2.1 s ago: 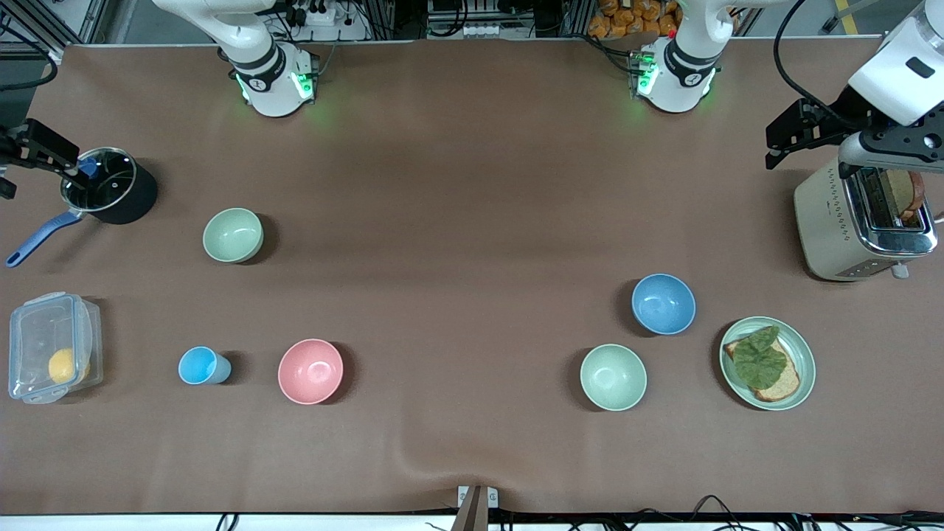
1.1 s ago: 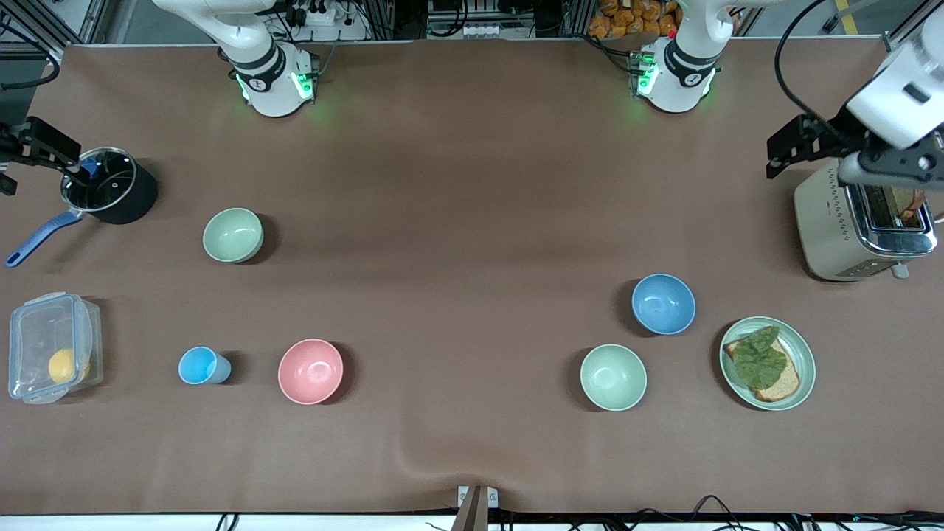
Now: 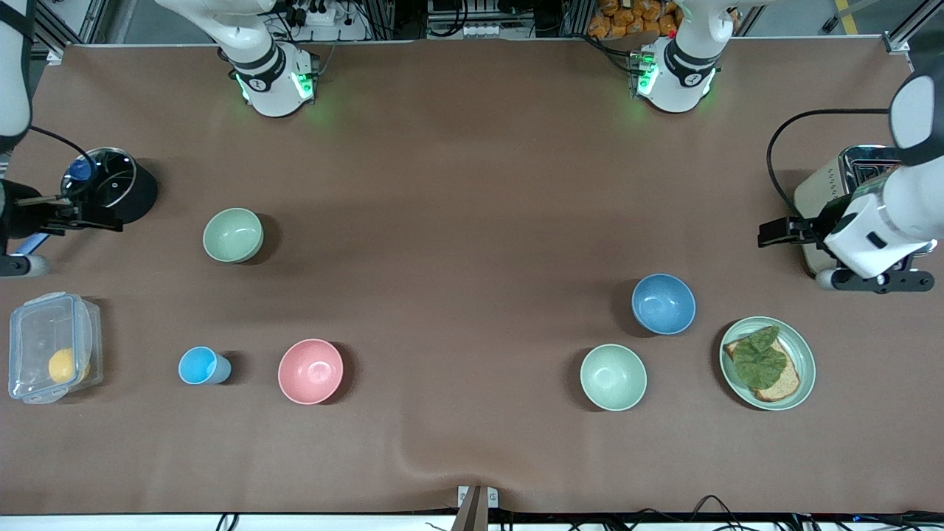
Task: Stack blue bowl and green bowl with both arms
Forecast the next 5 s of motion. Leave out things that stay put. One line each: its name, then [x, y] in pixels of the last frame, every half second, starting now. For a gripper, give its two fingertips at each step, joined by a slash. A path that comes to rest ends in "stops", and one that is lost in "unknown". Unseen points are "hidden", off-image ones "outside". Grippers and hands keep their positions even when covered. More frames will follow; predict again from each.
green bowl: [233, 235] [233, 235] [233, 235] [233, 235] [233, 235] [235, 235] [241, 235] [266, 236] [324, 237] [396, 234] [454, 232]
blue bowl: [664, 304] [664, 304] [664, 304] [664, 304] [664, 304] [663, 303] [664, 302] [670, 307] [682, 317] stops
robot's left gripper: [762, 242]/[815, 243] [743, 263]/[791, 263] [715, 282]/[758, 281] [678, 297]/[718, 299] [672, 298]/[710, 300] [676, 299]/[699, 300] [687, 301]/[689, 301] [698, 311]/[700, 311] [710, 319]/[712, 319] stops
robot's right gripper: [65, 230]/[118, 226] [114, 239]/[158, 238] [135, 237]/[174, 239] [160, 241]/[197, 242] [175, 239]/[208, 240] [201, 240]/[214, 240] [207, 240]/[209, 240] [226, 234]/[227, 234] [292, 231]/[293, 231] [370, 222]/[371, 223] [435, 218]/[436, 218]

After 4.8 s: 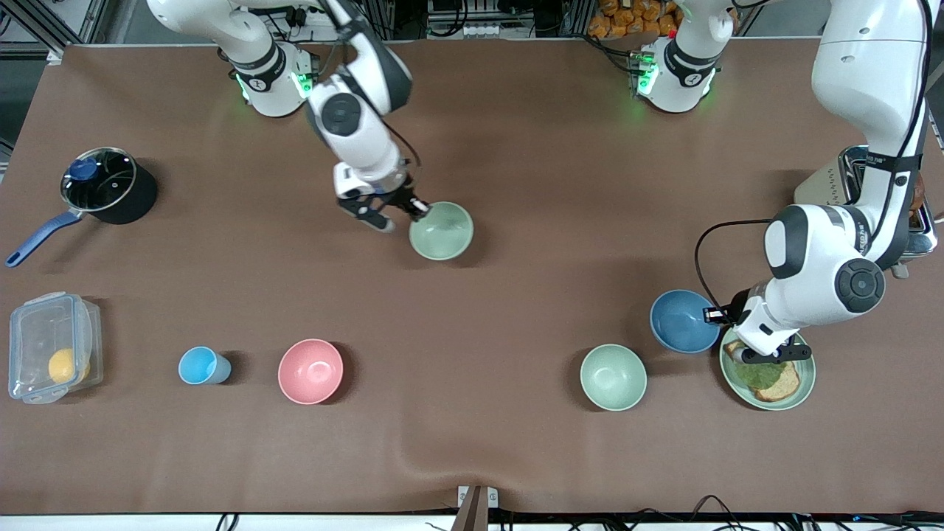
green bowl: [441, 232] [468, 231] stops
blue bowl: [684, 320] [684, 320] [682, 320] [645, 304] [576, 268] [521, 233] [482, 208] [469, 213] [472, 224] stops
robot's left gripper: [711, 320]/[712, 320] [711, 320]/[712, 320] [709, 321]/[711, 320] [673, 304]/[675, 304] [604, 267]/[606, 267] [546, 230]/[547, 230] [511, 209]/[513, 209] [497, 213]/[498, 213] [492, 220]/[502, 220] [483, 230]/[521, 229] [565, 271]/[611, 262]
robot's right gripper: [413, 218]/[414, 219] [444, 217]/[445, 218] [448, 214]/[449, 215] [436, 206]/[457, 222] [415, 210]/[433, 242] [428, 219]/[437, 254] [427, 228]/[432, 263] [429, 228]/[433, 265] [430, 228]/[434, 264] [429, 229]/[434, 264] [383, 223]/[396, 259]

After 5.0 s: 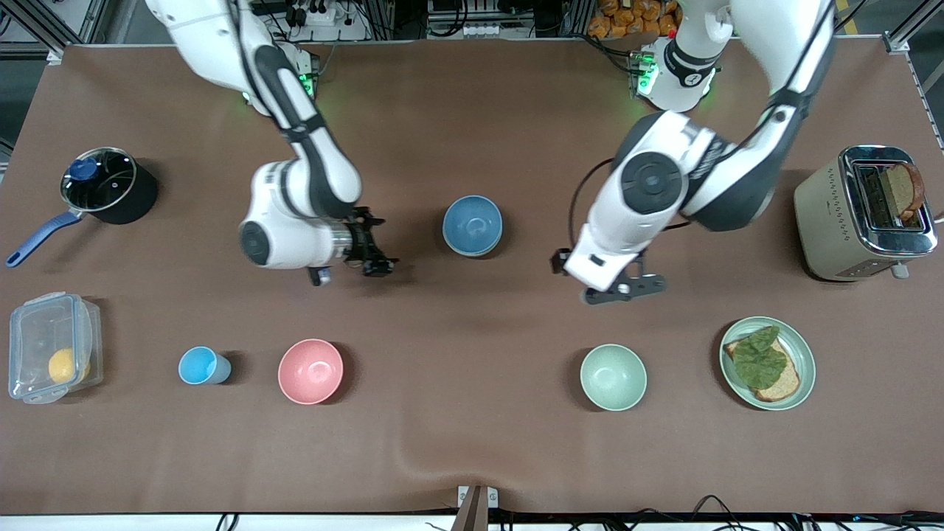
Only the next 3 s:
robot's left gripper: [565, 271]/[611, 262] [626, 237]/[682, 231] [691, 232]/[752, 231] [754, 208]/[817, 205] [764, 185]/[828, 182] [775, 173]/[841, 178] [770, 173]/[836, 178]
robot's right gripper: [383, 223]/[396, 259] [304, 210]/[322, 247] [202, 205]/[228, 238] [148, 202]/[189, 229] [65, 199]/[118, 210] [19, 201]/[79, 204] [17, 201]/[78, 201]

